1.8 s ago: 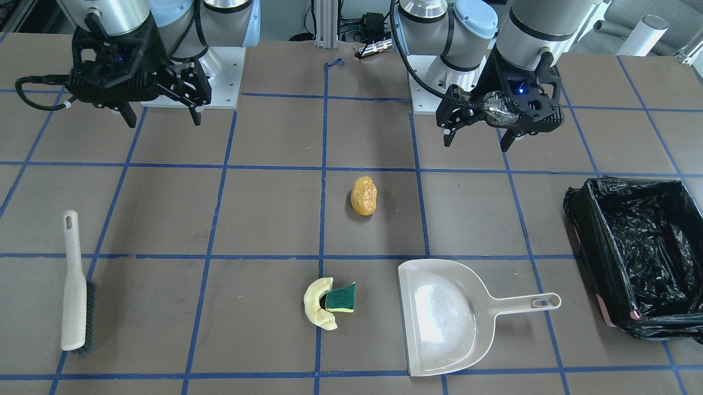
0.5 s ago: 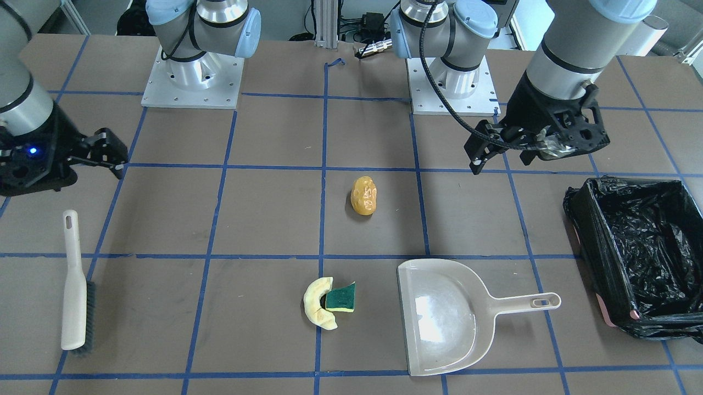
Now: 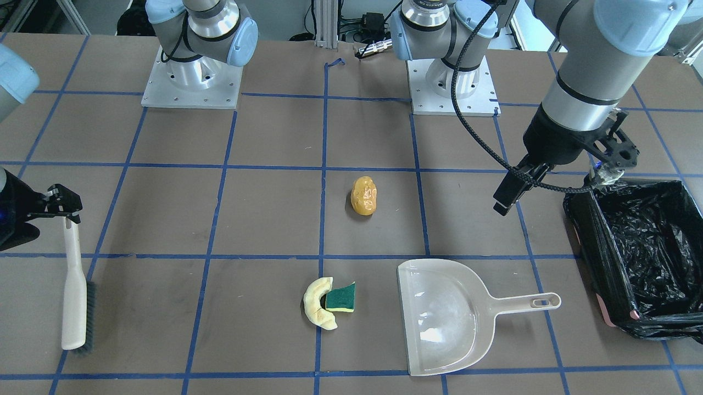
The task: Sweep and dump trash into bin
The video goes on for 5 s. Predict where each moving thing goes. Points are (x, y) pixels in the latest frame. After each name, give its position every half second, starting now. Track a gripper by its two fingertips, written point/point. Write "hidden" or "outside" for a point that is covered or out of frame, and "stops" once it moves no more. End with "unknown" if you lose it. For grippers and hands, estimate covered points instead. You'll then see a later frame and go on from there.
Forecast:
white hand brush: (76, 294) (76, 294) (76, 294) (78, 293) (83, 293) (97, 299) (169, 290) (225, 282) (260, 276) (288, 280) (314, 288)
pale yellow crescent pastry: (317, 304) (317, 304) (317, 304) (317, 304) (317, 304) (317, 304) (317, 304) (317, 304) (317, 304) (331, 307) (348, 310)
green and yellow sponge: (341, 298) (341, 298) (341, 298) (341, 298) (341, 298) (341, 298) (341, 298) (341, 298) (341, 298) (352, 300) (367, 302)
robot's left gripper: (528, 187)/(499, 213) (522, 216)/(509, 252) (526, 240)/(523, 282) (529, 271)/(530, 314) (530, 287)/(532, 330) (527, 291)/(529, 334) (526, 299)/(527, 327) (528, 305)/(529, 321) (534, 302)/(536, 318) (526, 302)/(530, 317) (526, 301)/(529, 317)
robot's right gripper: (78, 220)/(27, 238) (93, 224)/(48, 242) (93, 225)/(55, 240) (84, 229)/(65, 236) (77, 231)/(63, 235) (101, 229)/(87, 232) (179, 220)/(165, 220) (258, 207)/(245, 205) (288, 205)/(276, 203) (294, 205)/(282, 203) (312, 208)/(300, 206)

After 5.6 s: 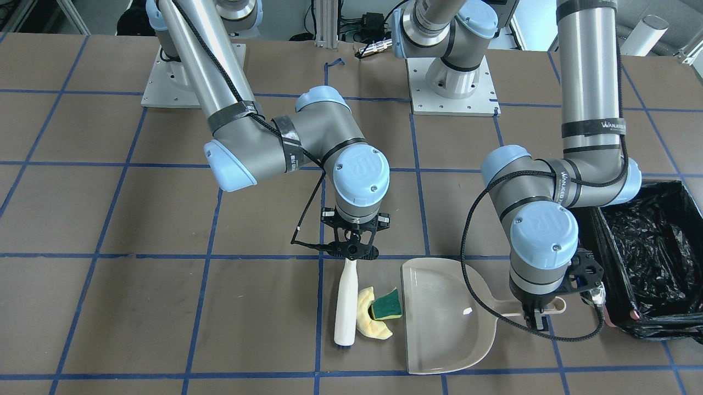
white hand brush: (347, 298) (363, 298) (379, 297) (395, 296) (361, 277) (327, 257) (299, 234) (295, 205) (291, 176) (297, 166) (305, 163)
white plastic dustpan: (455, 314) (455, 314) (455, 314) (455, 314) (449, 306) (444, 297) (441, 286) (449, 263) (456, 241) (453, 230) (446, 223)
pale yellow crescent pastry: (370, 315) (391, 312) (412, 310) (432, 307) (428, 299) (422, 290) (420, 278) (427, 257) (433, 235) (430, 225) (423, 218)
green and yellow sponge: (387, 305) (408, 304) (429, 304) (450, 303) (446, 295) (442, 286) (440, 275) (447, 254) (453, 233) (450, 223) (443, 216)
robot's left gripper: (527, 301)/(530, 317) (526, 301)/(530, 317) (526, 301)/(529, 317) (525, 301)/(528, 317) (524, 301)/(528, 317) (516, 294)/(519, 310) (512, 272)/(514, 287) (526, 250)/(529, 265) (526, 231)/(528, 245) (517, 221)/(518, 233) (508, 212)/(509, 224)
robot's right gripper: (359, 228)/(347, 226) (389, 234)/(377, 234) (411, 229)/(399, 229) (410, 220)/(398, 220) (375, 212)/(362, 211) (322, 186)/(309, 185) (305, 155)/(292, 155) (297, 128)/(284, 127) (300, 113)/(288, 111) (320, 105)/(308, 103) (323, 106)/(312, 104)

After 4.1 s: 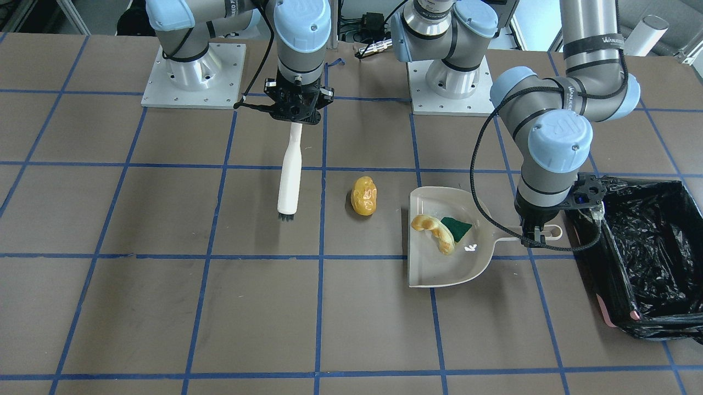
white hand brush: (290, 169) (299, 165) (307, 162) (320, 162) (339, 168) (362, 181) (386, 194) (391, 196) (387, 193) (384, 190) (324, 199)
white plastic dustpan: (458, 236) (451, 228) (444, 221) (441, 219) stops
orange-brown potato: (364, 195) (364, 195) (364, 195) (364, 195) (371, 199) (389, 206) (407, 214) stops
pale yellow crescent pastry: (435, 230) (428, 223) (422, 216) (419, 215) (420, 219) (425, 228) (429, 237) stops
green and yellow sponge: (455, 228) (448, 221) (442, 214) (439, 213) (440, 215) (445, 220) (450, 225) stops
robot's left gripper: (525, 229)/(526, 242) (514, 217)/(515, 230) (507, 211)/(508, 224) (505, 211)/(506, 224) (504, 212)/(505, 225) (505, 212)/(506, 225) (504, 212)/(505, 225) (504, 213)/(505, 225) (504, 213)/(504, 225) (501, 213)/(502, 225) (493, 215)/(494, 228)
robot's right gripper: (305, 110)/(293, 108) (321, 106)/(310, 104) (325, 106)/(315, 104) (342, 111)/(332, 108) (360, 119)/(350, 116) (374, 130)/(364, 127) (401, 142)/(391, 140) (425, 149)/(414, 148) (421, 147)/(410, 146) (393, 135)/(382, 133) (350, 125)/(338, 124)

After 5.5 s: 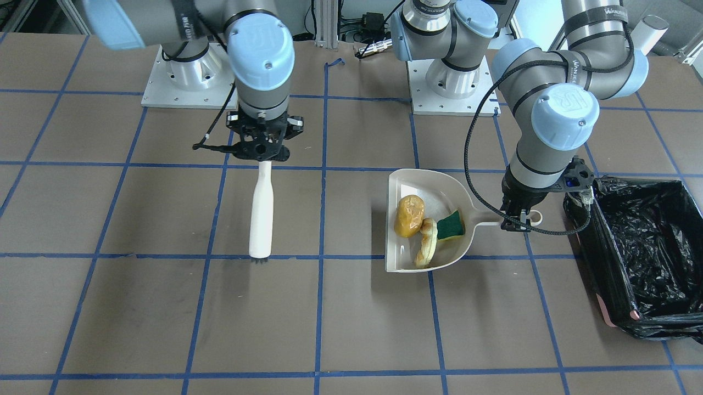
white hand brush: (261, 210) (173, 255) (90, 296) (82, 293) (75, 291) (74, 289) (76, 285) (78, 281) stops
white plastic dustpan: (436, 219) (486, 218) (537, 215) (600, 199) (659, 188) (691, 208) (699, 223) (700, 238) (701, 251) (702, 272) hidden
orange-brown potato: (410, 215) (460, 213) (510, 209) (572, 194) (630, 184) (666, 201) (649, 207) (619, 210) (610, 217) stops
pale yellow crescent pastry: (426, 241) (481, 242) (537, 241) (599, 224) (657, 213) (689, 232) (668, 240) (632, 245) hidden hidden hidden
green and yellow sponge: (449, 226) (502, 224) (555, 221) (619, 207) (673, 196) hidden hidden hidden hidden hidden hidden
robot's left gripper: (505, 214)/(507, 228) (541, 218)/(545, 233) (613, 209)/(618, 225) (685, 192)/(690, 206) outside outside outside outside outside outside outside
robot's right gripper: (273, 140)/(260, 140) (185, 189)/(171, 188) (119, 222)/(105, 222) (99, 221)/(86, 221) (97, 224)/(84, 224) (97, 223)/(83, 223) (95, 220)/(82, 220) (96, 220)/(82, 220) (99, 222)/(75, 222) (94, 224)/(55, 224) (57, 197)/outside

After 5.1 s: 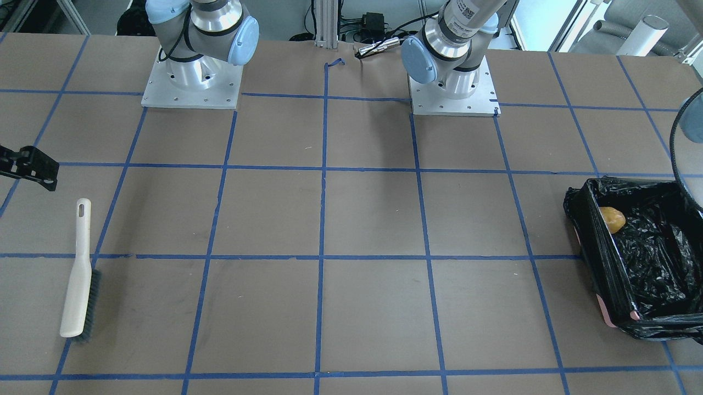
white plastic dustpan: hidden hidden hidden hidden hidden hidden hidden hidden hidden (681, 264) (605, 268)
robot's right gripper: (54, 188)/outside (107, 137)/(45, 134) (182, 117)/(122, 113) (193, 111)/(134, 106) (192, 120)/(132, 116) (196, 122)/(137, 119) stops

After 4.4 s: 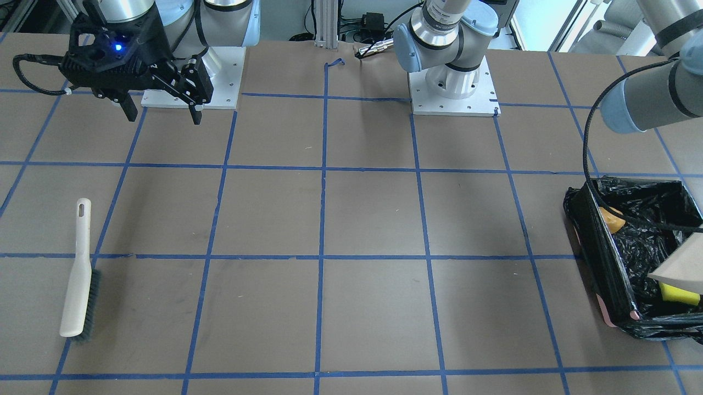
white plastic dustpan: (698, 263) (621, 267) (545, 271) (469, 274) (459, 289) (453, 302) (456, 309) (458, 316) stops
robot's left gripper: outside outside (650, 271)/(646, 287) (557, 278)/(556, 294) (532, 287)/(533, 303) (531, 300)/(534, 316) (531, 306)/(534, 322) (533, 310)/(536, 326) (529, 309)/(532, 325) stops

